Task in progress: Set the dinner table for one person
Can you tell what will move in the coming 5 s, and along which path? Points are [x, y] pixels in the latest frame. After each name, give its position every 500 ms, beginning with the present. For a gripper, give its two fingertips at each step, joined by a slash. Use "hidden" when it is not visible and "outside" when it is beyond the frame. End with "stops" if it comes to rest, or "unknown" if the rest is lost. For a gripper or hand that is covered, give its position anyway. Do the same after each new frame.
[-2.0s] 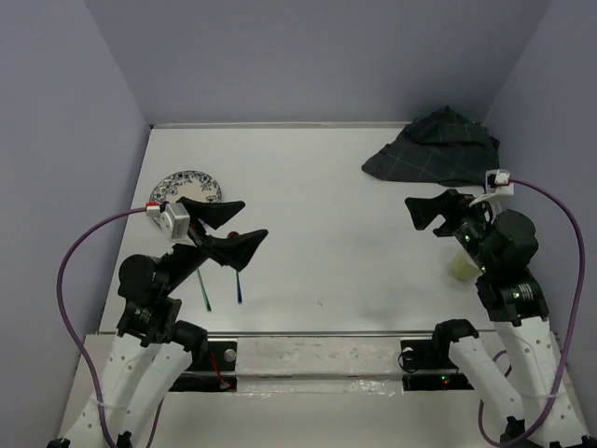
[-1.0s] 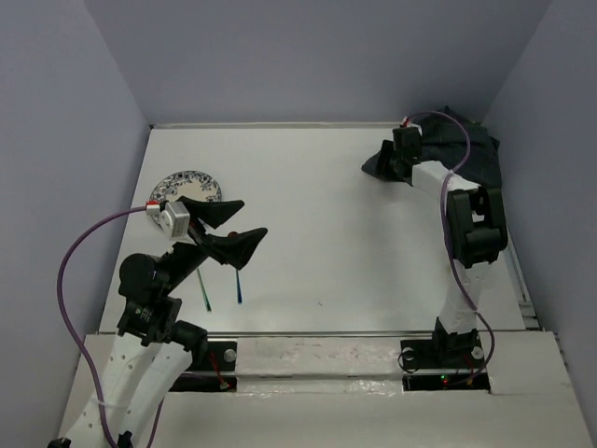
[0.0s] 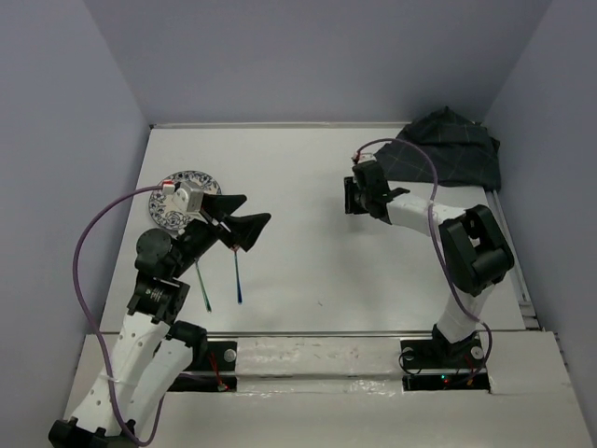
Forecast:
dark checked cloth placemat: [440, 154] [440, 154] [427, 158] [363, 198] [365, 200] [366, 201] [365, 201] [305, 203] [296, 203] stops
robot's left gripper: [246, 196]/[269, 213] [244, 196]/[267, 213] [239, 191]/[264, 205] [244, 194]/[268, 196] [291, 202]/[310, 201] [318, 193]/[332, 194] [323, 184]/[323, 184] [255, 172]/[255, 172] [260, 179]/[260, 179] [260, 169]/[260, 169] [260, 165]/[260, 165]
robot's right gripper: [347, 204]/[358, 203] [360, 167]/[378, 169] [351, 189]/[351, 189] [351, 265]/[351, 265] [357, 265]/[357, 265] [359, 267]/[359, 267] [360, 267]/[360, 267] [353, 263]/[379, 262] [344, 261]/[363, 261] [343, 256]/[350, 257] [353, 253]/[353, 253]

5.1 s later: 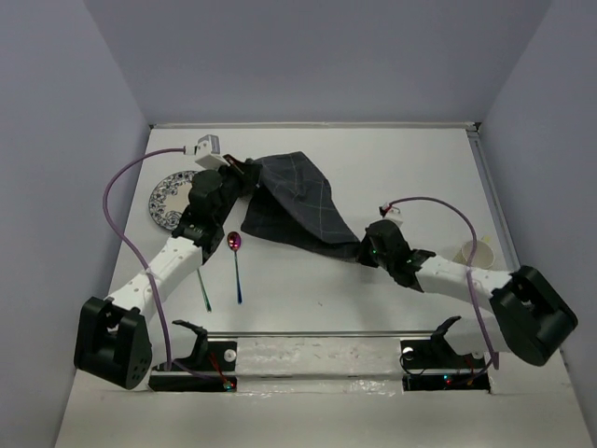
dark checked cloth placemat: [296, 205] [308, 193] [333, 141] [343, 121] [333, 208] [333, 217] [333, 217] [333, 217] [330, 221] stops
robot's left gripper: [260, 163]/[260, 163] [250, 113]/[250, 113] [260, 62]/[260, 62] [259, 113]/[259, 113] [252, 227]/[260, 221] [251, 216]/[255, 214] [258, 200]/[263, 201] [232, 204]/[242, 206] [222, 202]/[233, 204] [223, 202]/[234, 205] [211, 199]/[227, 198]
robot's right gripper: [355, 251]/[355, 251] [411, 184]/[411, 184] [447, 91]/[447, 91] [443, 129]/[443, 129] [405, 231]/[407, 231] [400, 231]/[411, 234] [352, 226]/[352, 226] [290, 249]/[290, 249] [284, 266]/[284, 266] [285, 268]/[286, 268] [282, 233]/[285, 232]

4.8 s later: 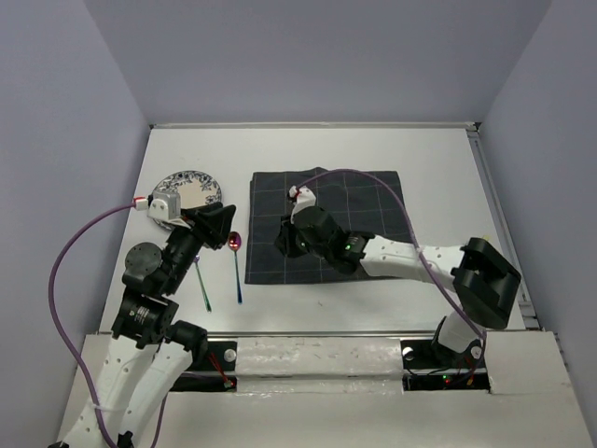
blue floral plate: [186, 201] [186, 201] [186, 201] [187, 199] [189, 194] [197, 174] [261, 172] [326, 229] [330, 220] [329, 222] [327, 225]
robot's left gripper: [221, 202]/[234, 204] [183, 199]/[196, 191] [160, 229]/[167, 216] [156, 233]/[163, 220] [169, 217]/[170, 215] [160, 184]/[161, 182] [225, 181]/[226, 179] [289, 215]/[290, 214] [296, 210]/[297, 209] [296, 214]/[300, 210] [285, 198]/[300, 188]
robot's right gripper: [275, 241]/[278, 240] [307, 246]/[311, 245] [325, 264]/[328, 263] [323, 267]/[326, 265] [320, 270]/[323, 269] [308, 258]/[316, 255] [329, 232]/[340, 229] [349, 220]/[361, 218] [350, 223]/[363, 221] [349, 226]/[364, 223] [355, 222]/[369, 221]

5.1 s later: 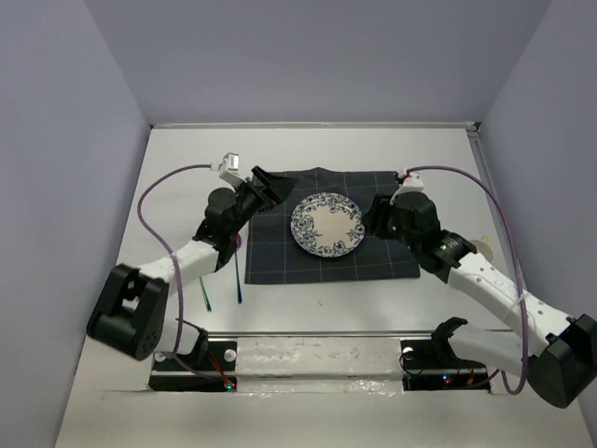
pale green mug: [471, 259] [471, 259] [471, 259] [471, 259] [468, 253] [431, 199] [397, 177] [387, 171] stops
robot's left gripper: [281, 186]/[297, 178] [252, 190]/[274, 195] [240, 209]/[267, 221] [241, 213]/[267, 230] [243, 213]/[269, 230] [241, 209]/[268, 223] [238, 207]/[265, 220] [237, 207]/[264, 219] [236, 207]/[264, 219] [228, 204]/[256, 213] [186, 200]/[219, 198]
robot's right gripper: [363, 216]/[377, 216] [399, 186]/[403, 187] [444, 220]/[463, 234] [456, 241]/[472, 255] [462, 244]/[462, 244] [406, 174]/[406, 174] [375, 165]/[375, 165] [376, 166]/[376, 166] [372, 166]/[383, 165] [359, 154]/[378, 153] [248, 247]/[260, 240]

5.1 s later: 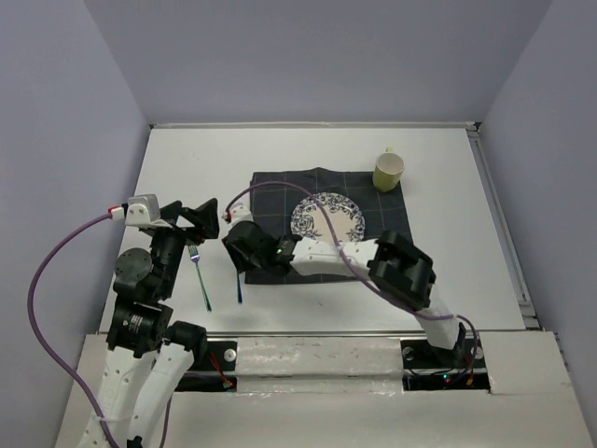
iridescent spoon: [236, 263] [237, 263] [241, 255] [273, 220] [355, 210] [371, 214] [372, 218] stops
robot's left gripper: [181, 200]/[214, 198] [181, 201]/[214, 198] [183, 201]/[216, 200] [183, 201]/[216, 200] [188, 201]/[220, 201] [190, 201]/[222, 201] [191, 200]/[223, 199] [203, 207]/[232, 203] [204, 235]/[233, 223] [198, 263]/[212, 254] [187, 274]/[199, 266]
robot's right gripper: [236, 257]/[248, 250] [232, 260]/[239, 256] [234, 255]/[234, 255] [270, 196]/[270, 196] [364, 202]/[364, 202] [372, 208]/[372, 208] [371, 212]/[372, 212] [365, 204]/[371, 204] [360, 205]/[366, 205] [363, 210]/[369, 209] [364, 207]/[370, 207]

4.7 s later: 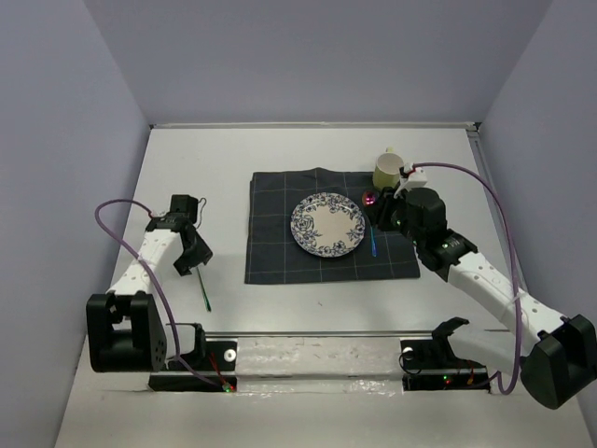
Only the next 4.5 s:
iridescent fork: [200, 274] [201, 273] [203, 267] [238, 234] [264, 215] [272, 219] [273, 224] stops
robot's left gripper: [190, 271]/[203, 262] [193, 273]/[204, 266] [203, 264]/[203, 264] [220, 196]/[220, 196] [265, 215]/[265, 215] [274, 216]/[274, 216] [275, 218]/[275, 218] [272, 218]/[276, 218] [263, 204]/[279, 204] [218, 188]/[251, 192]
robot's right gripper: [365, 207]/[371, 207] [365, 207]/[371, 207] [366, 206]/[372, 206] [371, 208]/[377, 208] [378, 208]/[384, 209] [378, 209]/[384, 210] [378, 209]/[384, 210] [378, 209]/[384, 210] [378, 210]/[384, 210] [392, 204]/[417, 210]

